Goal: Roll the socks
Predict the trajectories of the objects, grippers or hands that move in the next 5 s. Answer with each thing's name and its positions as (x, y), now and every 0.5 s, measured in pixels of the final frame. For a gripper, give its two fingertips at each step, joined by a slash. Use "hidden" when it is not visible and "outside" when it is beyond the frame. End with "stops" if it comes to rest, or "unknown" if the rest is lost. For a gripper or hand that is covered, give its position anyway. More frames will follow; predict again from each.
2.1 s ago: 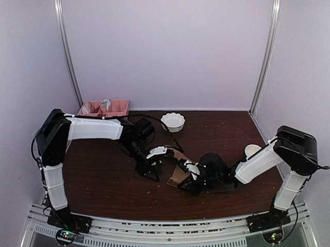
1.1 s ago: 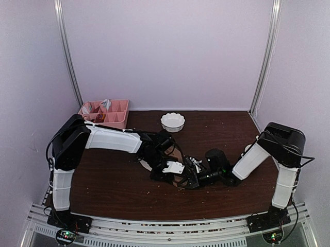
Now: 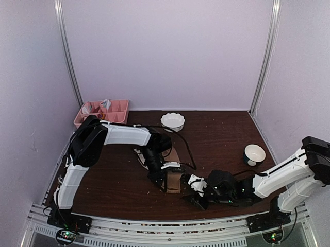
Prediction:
left gripper: (163, 191)/(167, 190) (164, 193)/(168, 192) (164, 192)/(168, 191) (164, 192)/(168, 189) (154, 185)/(158, 181) (161, 194)/(167, 184) (166, 189)/(172, 184) (166, 189)/(172, 185) (168, 188)/(173, 185) (169, 186)/(173, 184) (164, 188)/(167, 185)
right gripper: (183, 197)/(201, 208) (174, 202)/(182, 208) (178, 198)/(184, 204) (179, 196)/(186, 202) (171, 190)/(174, 193) (173, 186)/(177, 189) (173, 185)/(176, 188) (173, 185)/(176, 188) (174, 185)/(177, 188) (175, 185)/(179, 188) (187, 181)/(191, 185)

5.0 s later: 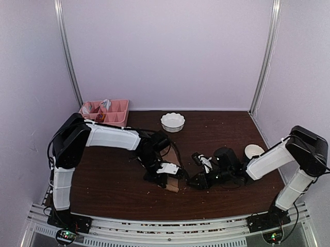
brown sock: (171, 169) (168, 172) (167, 172) (167, 172) (167, 172) (166, 171) (164, 172) (166, 170) (166, 168) stops
left gripper: (164, 188)/(167, 185) (161, 191)/(164, 189) (160, 190)/(163, 189) (160, 190)/(163, 189) (160, 190)/(163, 189) (158, 190)/(162, 188) (153, 184)/(158, 180) (154, 187)/(158, 180) (152, 191)/(159, 183) (157, 188)/(163, 183) (159, 186)/(163, 183)
right gripper: (187, 182)/(190, 186) (198, 166)/(207, 180) (187, 193)/(200, 204) (172, 197)/(182, 204) (170, 198)/(177, 204) (170, 195)/(177, 201) (164, 193)/(167, 196) (163, 188)/(166, 191) (162, 185)/(165, 188) (163, 184)/(166, 187) (164, 184)/(168, 187)

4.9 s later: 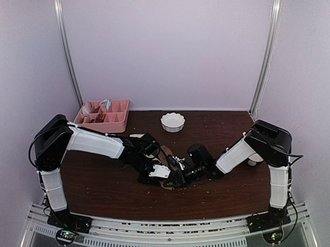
left gripper: (159, 186)/(163, 183) (160, 185)/(163, 182) (159, 187)/(162, 185) (159, 187)/(162, 186) (158, 187)/(162, 185) (158, 186)/(161, 184) (157, 184)/(160, 182) (148, 167)/(153, 164) (140, 151)/(146, 146) (133, 136)/(139, 131) (141, 152)/(147, 147)
right gripper: (163, 184)/(167, 187) (172, 184)/(174, 187) (190, 176)/(197, 186) (189, 179)/(200, 192) (176, 190)/(186, 200) (170, 195)/(178, 201) (170, 194)/(177, 200) (168, 191)/(174, 196) (166, 188)/(171, 191) (164, 185)/(168, 187) (164, 183)/(168, 186)

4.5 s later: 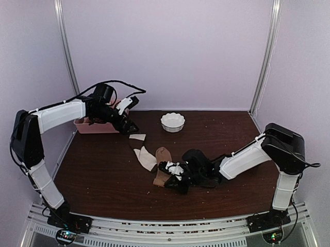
brown sock: (163, 167) (164, 167) (165, 167) (166, 167) (167, 169) (167, 171) (168, 173) (168, 173) (167, 172) (166, 171) (164, 170)
left gripper: (133, 135)/(139, 130) (141, 151)/(147, 146) (149, 168)/(155, 163) (157, 184)/(163, 180) (158, 186)/(163, 183) (159, 188)/(163, 185) (160, 190)/(163, 188) (159, 188)/(162, 186) (158, 187)/(162, 184) (156, 186)/(161, 184) (155, 186)/(159, 184)
right gripper: (164, 185)/(168, 187) (164, 183)/(168, 186) (164, 182)/(168, 185) (164, 180)/(168, 183) (176, 174)/(180, 181) (187, 169)/(193, 179) (198, 163)/(206, 177) (185, 179)/(192, 189) (170, 196)/(177, 202) (169, 194)/(176, 200) (168, 190)/(175, 197)

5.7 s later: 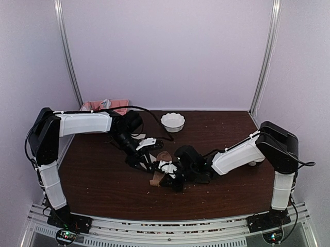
brown sock: (162, 169) (163, 169) (164, 169) (165, 169) (165, 169) (165, 169) (166, 170) (166, 170) (164, 175) stops
left gripper: (149, 172)/(153, 169) (147, 182)/(150, 176) (154, 188)/(159, 182) (156, 190)/(160, 183) (158, 185)/(163, 178) (160, 183)/(164, 178) (161, 183)/(164, 181) (159, 183)/(162, 181) (156, 188)/(159, 186) stops
right gripper: (159, 183)/(163, 186) (162, 182)/(166, 185) (163, 181)/(166, 184) (163, 181)/(166, 184) (164, 181)/(167, 184) (164, 181)/(167, 184) (168, 181)/(171, 184) (182, 181)/(186, 184) (190, 169)/(199, 181) (184, 180)/(196, 192) (172, 192)/(181, 199)

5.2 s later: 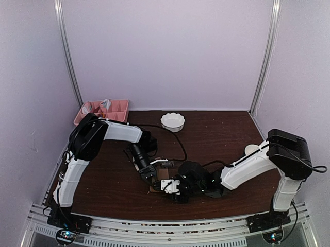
left gripper: (154, 189)/(158, 187) (152, 183)/(156, 182) (147, 173)/(152, 167) (143, 178)/(147, 169) (147, 184)/(151, 175) (152, 188)/(157, 180) (153, 189)/(158, 181) (153, 185)/(158, 177) (157, 172)/(161, 169) (167, 168)/(170, 166) (169, 168)/(173, 165)
right gripper: (168, 196)/(175, 201) (166, 192)/(171, 196) (164, 190)/(168, 192) (162, 186)/(165, 189) (161, 185)/(165, 187) (161, 184)/(164, 186) (161, 184)/(164, 186) (163, 185)/(166, 187) (165, 187)/(168, 190) (164, 188)/(166, 190) (162, 187)/(165, 190)

